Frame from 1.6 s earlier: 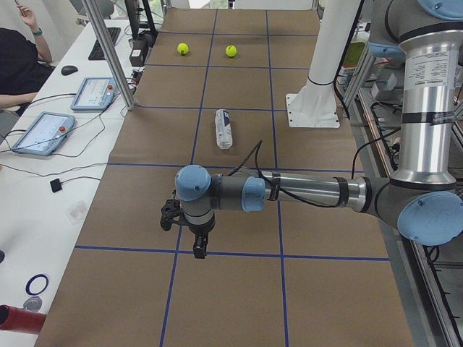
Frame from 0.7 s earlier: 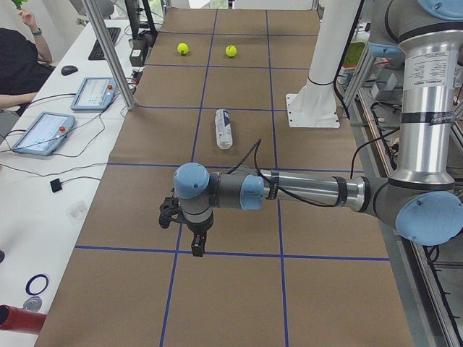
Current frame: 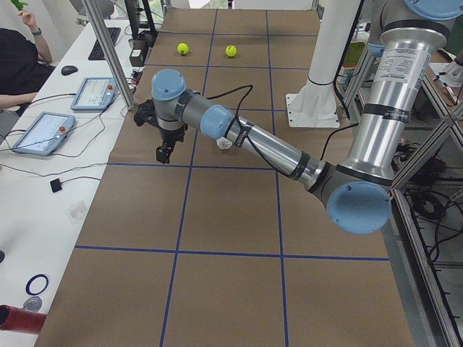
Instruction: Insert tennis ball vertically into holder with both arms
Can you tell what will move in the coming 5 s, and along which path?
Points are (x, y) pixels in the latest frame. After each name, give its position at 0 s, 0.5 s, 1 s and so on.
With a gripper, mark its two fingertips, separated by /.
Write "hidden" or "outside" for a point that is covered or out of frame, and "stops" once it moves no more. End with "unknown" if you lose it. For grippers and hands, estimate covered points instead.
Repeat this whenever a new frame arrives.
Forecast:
robot's left gripper: (167, 164)/(180, 145) (182, 121)/(197, 108) (195, 96)/(212, 92) (213, 96)/(229, 96) (215, 99)/(230, 100) (215, 105)/(230, 107) (214, 111)/(230, 113) stops

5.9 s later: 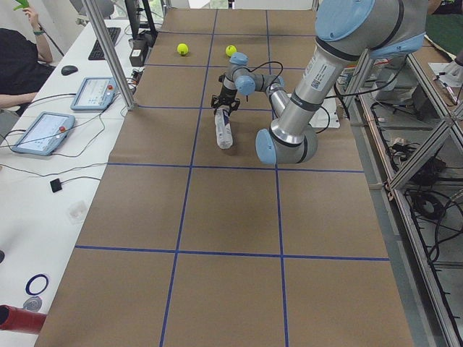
clear tennis ball can: (224, 129) (219, 101) (214, 75) (206, 68) (204, 80) (206, 93) (207, 94) (208, 96) (209, 98) stops
robot's left gripper: (215, 112)/(227, 114) (207, 85)/(219, 86) (201, 56)/(211, 50) (193, 58)/(201, 50) (193, 76)/(201, 67) (201, 83)/(208, 75) (201, 84)/(209, 76) (201, 84)/(209, 76) (201, 87)/(208, 79) (198, 85)/(208, 76) (199, 76)/(209, 67)

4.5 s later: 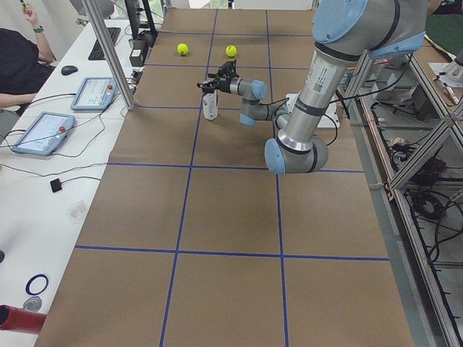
robot's left gripper: (198, 85)/(208, 76) (199, 75)/(210, 66) (203, 65)/(214, 56) (208, 94)/(218, 83) (215, 117)/(224, 105) stops
robot's right gripper: (230, 7)/(232, 2) (230, 7)/(232, 2) (230, 7)/(232, 2) (229, 6)/(231, 2) (228, 6)/(230, 1) (227, 7)/(228, 2) (223, 14)/(225, 9) (223, 30)/(225, 25) (224, 42)/(226, 36) (226, 47)/(227, 40) (229, 51)/(230, 44)

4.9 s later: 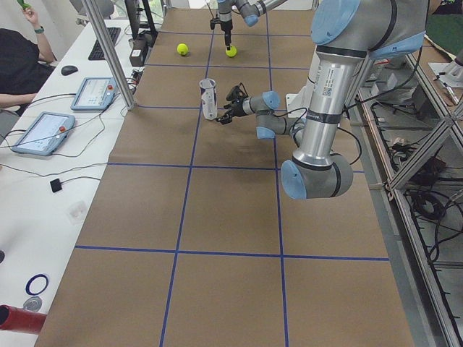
yellow tennis ball: (231, 51) (231, 51) (227, 49) (223, 47) (218, 45) (214, 45) (211, 45) (209, 45) (208, 45) stops
robot's left gripper: (217, 120)/(224, 108) (217, 121)/(224, 109) (217, 120)/(224, 109) (219, 119)/(226, 108) (218, 116)/(225, 106) (217, 107)/(224, 98) (213, 108)/(221, 98) (210, 108)/(218, 99) (206, 105)/(214, 96) (203, 106)/(211, 97) (203, 109)/(210, 100)
robot's right gripper: (229, 50)/(229, 44) (231, 54)/(232, 47) (231, 53)/(231, 48) (226, 47)/(226, 43) (217, 47)/(218, 43) (212, 47)/(213, 43) (209, 47)/(211, 43) (208, 47)/(210, 43) stops

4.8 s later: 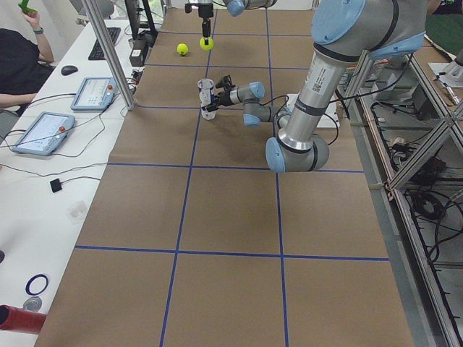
yellow tennis ball: (206, 43) (204, 46) (202, 48) (201, 58) (202, 67) (202, 71) (203, 76) (206, 100) (208, 110) stops
robot's right gripper: (206, 46)/(208, 43) (204, 46)/(206, 44) (202, 50)/(203, 48) (200, 61)/(201, 58) (202, 71)/(204, 67) (203, 74)/(205, 70) (202, 75)/(204, 70) (201, 72)/(203, 66) (188, 58)/(191, 53) (182, 39)/(182, 32) (183, 33)/(179, 25)

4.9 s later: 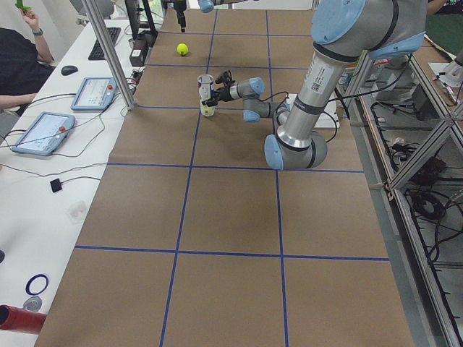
yellow tennis ball: (182, 49) (182, 49) (182, 49) (182, 49) (182, 49) (178, 45) (174, 43) (175, 47) (180, 54) (193, 63) (200, 68)
robot's right gripper: (183, 32)/(180, 24) (183, 40)/(179, 32) (185, 48)/(181, 39) (186, 51)/(181, 42) (184, 52)/(179, 44) (181, 50)/(178, 44) (173, 44)/(171, 39) (170, 46)/(171, 42) (180, 59)/(182, 56) (192, 64)/(194, 61) (199, 70)/(200, 66)

